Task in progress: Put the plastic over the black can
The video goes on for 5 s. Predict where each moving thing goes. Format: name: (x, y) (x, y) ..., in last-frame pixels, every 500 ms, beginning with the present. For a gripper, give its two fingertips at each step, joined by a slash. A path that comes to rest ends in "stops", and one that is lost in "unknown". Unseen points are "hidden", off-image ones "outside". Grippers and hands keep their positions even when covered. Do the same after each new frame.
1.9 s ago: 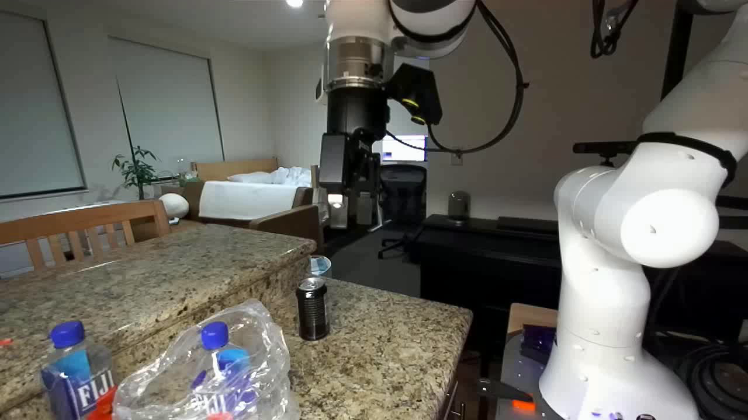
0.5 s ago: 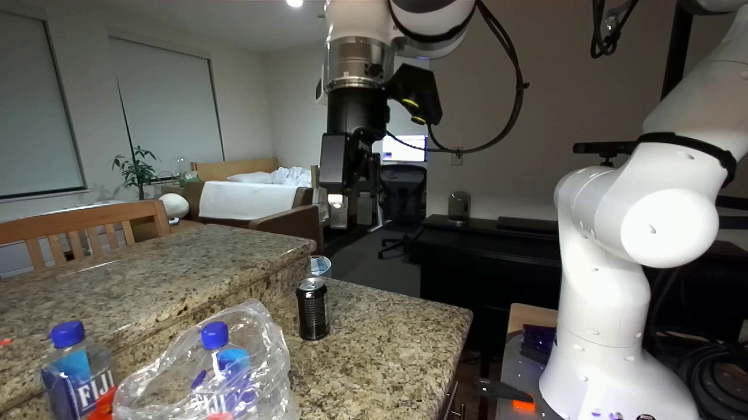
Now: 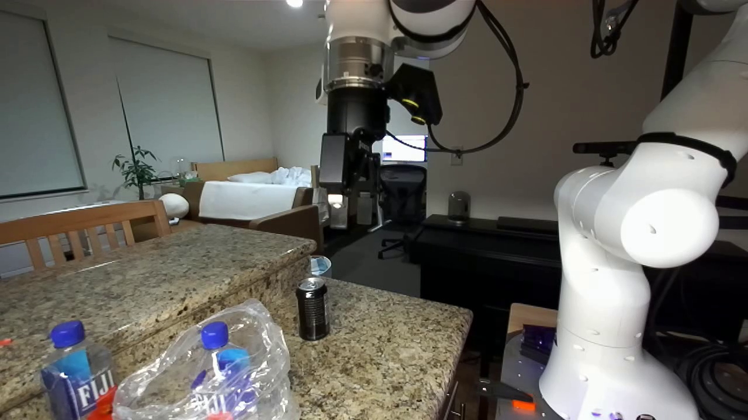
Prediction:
gripper: (364, 224)/(341, 229) (329, 239)/(301, 252) (239, 289)/(202, 328) (174, 368)/outside (161, 408)/outside outside outside outside (152, 338)/(148, 344) (148, 334)/(136, 348) (194, 360)/(168, 409)

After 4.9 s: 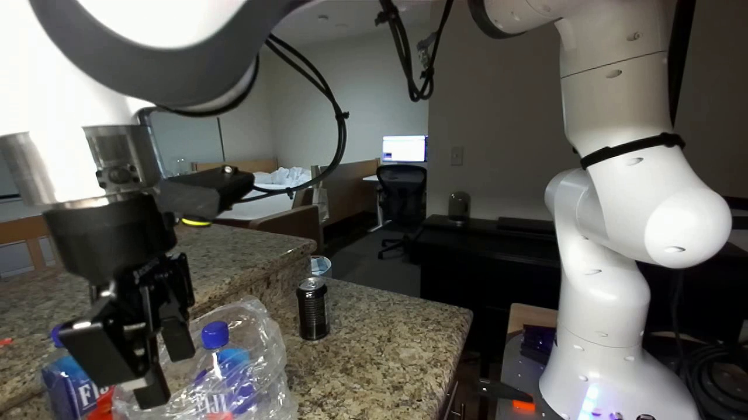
clear plastic wrap: (213, 376) (213, 376) (217, 375) (221, 372) (220, 370) (214, 357) (210, 329) (207, 299) (203, 268) (201, 242) (201, 220)
gripper: (181, 357)/(156, 397) (218, 369)/outside (232, 400)/outside outside (227, 418)/outside (202, 385)/(198, 393) (190, 354)/(185, 362) (153, 285)/(146, 291) (166, 219)/(160, 222) (173, 193)/(166, 195) (182, 168)/(176, 170)

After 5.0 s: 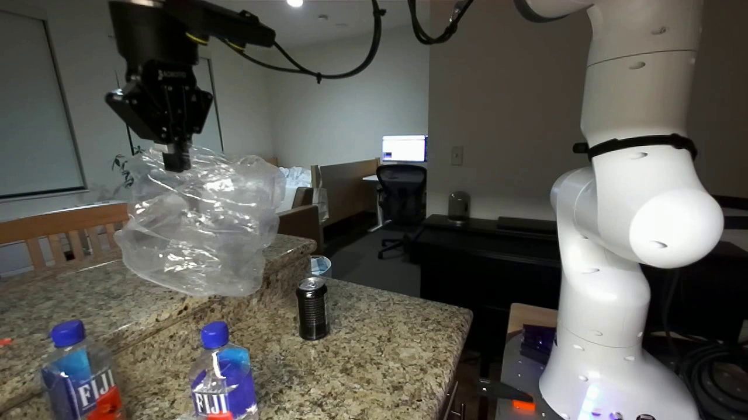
clear plastic wrap: (201, 220) (236, 212) (271, 203) (287, 201) (261, 253) (239, 325) stops
gripper: (182, 168)/(176, 170) (231, 165)/(227, 168) (265, 155)/(261, 157) (267, 156)/(263, 158) (261, 156)/(257, 158) (265, 158)/(261, 160) (275, 159)/(272, 161) (277, 174)/(266, 179) (288, 193)/(262, 206) (287, 222)/(256, 238) (288, 221)/(259, 237)

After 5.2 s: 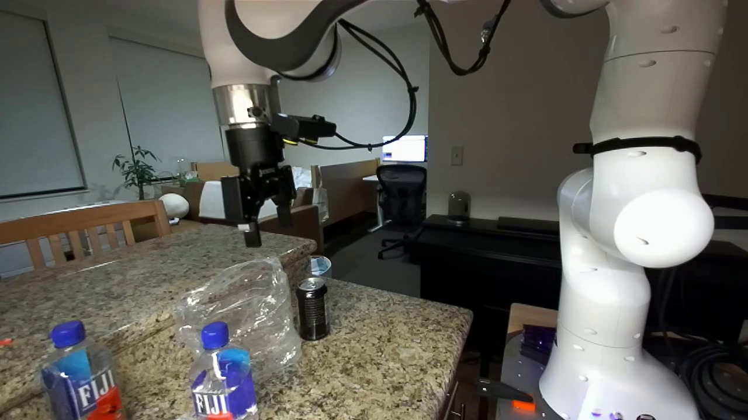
gripper: (286, 228)/(256, 246) (271, 259)/(242, 285) (273, 292)/(253, 329) (254, 296)/(231, 337) (231, 268)/(203, 308) (235, 264)/(204, 299) (236, 282)/(202, 312) (235, 303)/(214, 325) (234, 316)/(229, 322) (238, 320)/(235, 323) (227, 292)/(223, 295)

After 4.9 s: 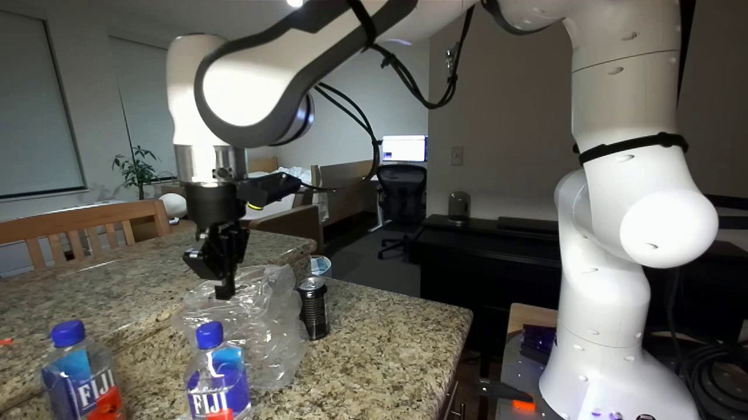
clear plastic wrap: (244, 327) (244, 327) (244, 327) (244, 327) (245, 327) (246, 329) (249, 330) (251, 332) (248, 310) (238, 275) (227, 232)
gripper: (228, 296)/(224, 299) (226, 278)/(223, 280) (253, 278)/(237, 289) (266, 273)/(244, 289) (264, 289)/(245, 306) (263, 313)/(254, 323) (263, 331)/(262, 332) (258, 325)/(255, 326) (256, 291)/(254, 291) (247, 252)/(244, 251) (235, 206)/(232, 205)

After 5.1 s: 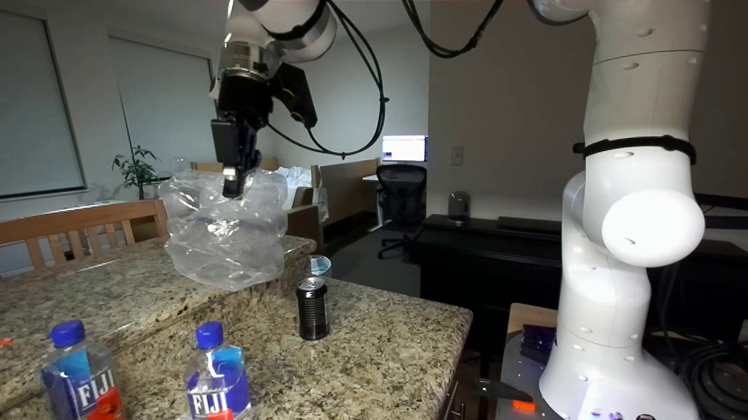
clear plastic wrap: (226, 226) (257, 225) (289, 223) (318, 223) (309, 242) (305, 254) (309, 268) (316, 300) (313, 302) (307, 302) (306, 302)
gripper: (235, 200)/(232, 199) (262, 175)/(260, 174) (297, 176)/(295, 175) (320, 201)/(318, 201) (311, 224)/(308, 223) (303, 236)/(301, 236) (310, 253)/(308, 253) (323, 266)/(318, 266) (328, 260)/(309, 259) (316, 231)/(291, 229) (325, 213)/(303, 214)

